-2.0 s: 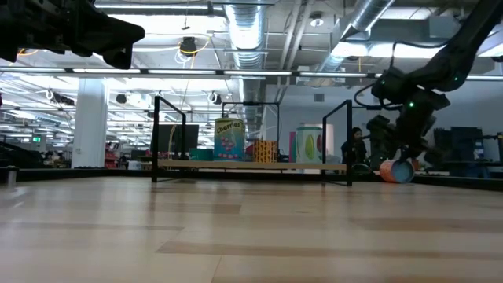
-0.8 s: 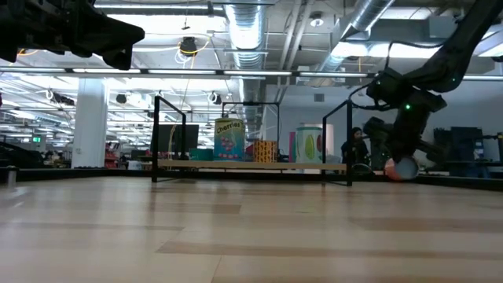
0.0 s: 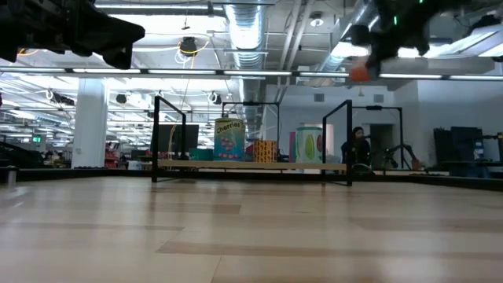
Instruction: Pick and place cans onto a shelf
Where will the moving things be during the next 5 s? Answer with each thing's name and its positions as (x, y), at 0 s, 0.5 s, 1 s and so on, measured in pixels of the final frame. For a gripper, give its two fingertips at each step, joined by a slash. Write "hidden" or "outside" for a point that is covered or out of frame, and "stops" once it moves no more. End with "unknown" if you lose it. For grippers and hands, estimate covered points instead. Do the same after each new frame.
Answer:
orange and white can: (364, 71) (291, 56) (273, 102) (275, 129) (273, 136) (272, 137) (273, 138) (273, 139) (273, 141) (279, 146) (281, 149)
robot's right gripper: (365, 64)/(365, 64) (294, 30)/(294, 30) (280, 102)/(280, 102) (284, 123)/(284, 123) (282, 129)/(282, 128) (281, 130)/(281, 129) stops

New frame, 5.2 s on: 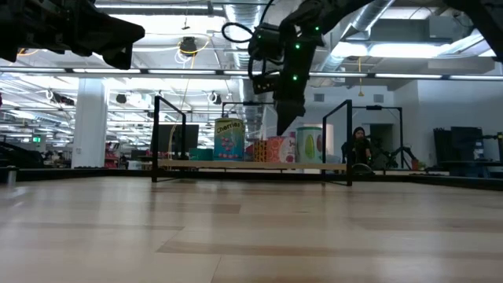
orange and white can: (281, 149) (281, 149) (278, 149) (273, 149) (268, 149) stops
robot's right gripper: (279, 135)/(279, 135) (272, 136)/(272, 136) (262, 132)/(262, 131) (272, 143)/(272, 143) (264, 142)/(264, 141) (263, 134)/(263, 134) (260, 83)/(260, 83) (314, 44)/(313, 44) outside outside outside

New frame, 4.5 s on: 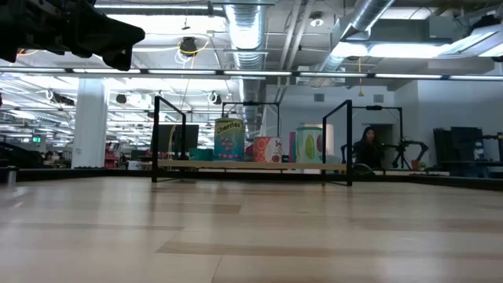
short yellow can: hidden hidden hidden hidden hidden hidden (228, 138) (193, 161) (186, 176) stops
robot's left gripper: (143, 33)/(143, 33) (143, 33)/(143, 33) (143, 33)/(143, 33) (143, 33)/(143, 33) (143, 33)/(143, 33) (143, 33)/(143, 33) (143, 31)/(143, 31) (143, 33)/(143, 33) (143, 34)/(143, 34) (143, 38)/(143, 38) (154, 44)/(153, 44)
robot's right gripper: outside outside outside outside outside outside (243, 123)/(242, 123) (191, 158)/(191, 157) (186, 154)/(186, 152) (194, 86)/(195, 86) (248, 66)/(248, 67)

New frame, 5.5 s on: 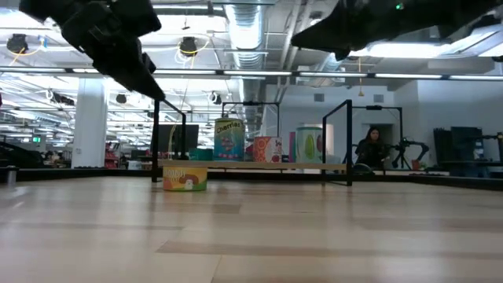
short yellow can: (185, 178) (185, 178) (186, 178) (191, 159) (196, 130) (193, 129) (189, 129) (188, 134) (190, 140) (189, 146) (188, 150)
robot's left gripper: (167, 92)/(167, 92) (174, 123)/(171, 123) (184, 165)/(179, 169) (192, 160)/(192, 161) (203, 124)/(203, 124) (202, 127)/(202, 127) (187, 122)/(187, 122) (187, 125)/(187, 125) (190, 138)/(190, 138) (190, 142)/(190, 143) (188, 144)/(187, 144)
robot's right gripper: (292, 38)/(292, 39) (302, 44)/(302, 45) (303, 47)/(303, 48) (304, 48)/(303, 49) (304, 49)/(303, 50) (304, 50)/(304, 51) (305, 52)/(304, 52) stops

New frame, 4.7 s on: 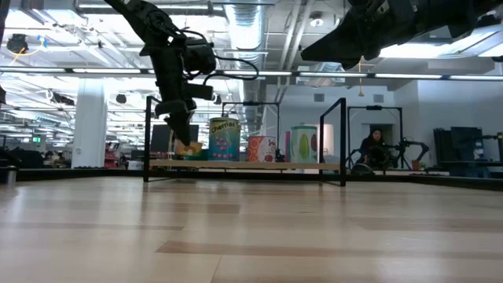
robot's left gripper: (188, 144)/(188, 144) (188, 144)/(187, 144) (190, 138)/(189, 139) (191, 110)/(190, 111) (170, 71)/(170, 71) (137, 81)/(137, 81) (144, 74)/(144, 74) (166, 45)/(166, 45) (142, 53)/(142, 53) (127, 58)/(127, 58) (124, 54)/(124, 54)
robot's right gripper: (305, 53)/(305, 54) (306, 54)/(305, 55) (306, 54)/(305, 55) (305, 54)/(305, 54) (321, 96)/(321, 96) (331, 120)/(331, 120) (346, 97)/(346, 97) (352, 78)/(352, 78) (368, 60)/(368, 60) (388, 74)/(388, 74) (390, 77)/(390, 77)

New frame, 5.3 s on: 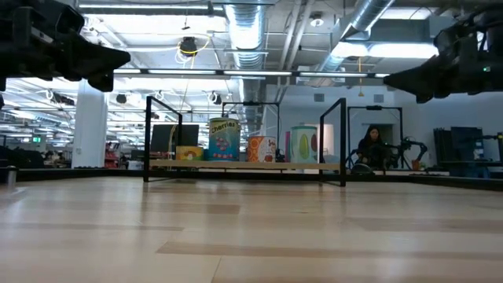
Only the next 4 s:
robot's left gripper: (127, 57)/(127, 57) (137, 73)/(137, 73) stops
robot's right gripper: (385, 80)/(385, 80) (381, 98)/(381, 98) stops

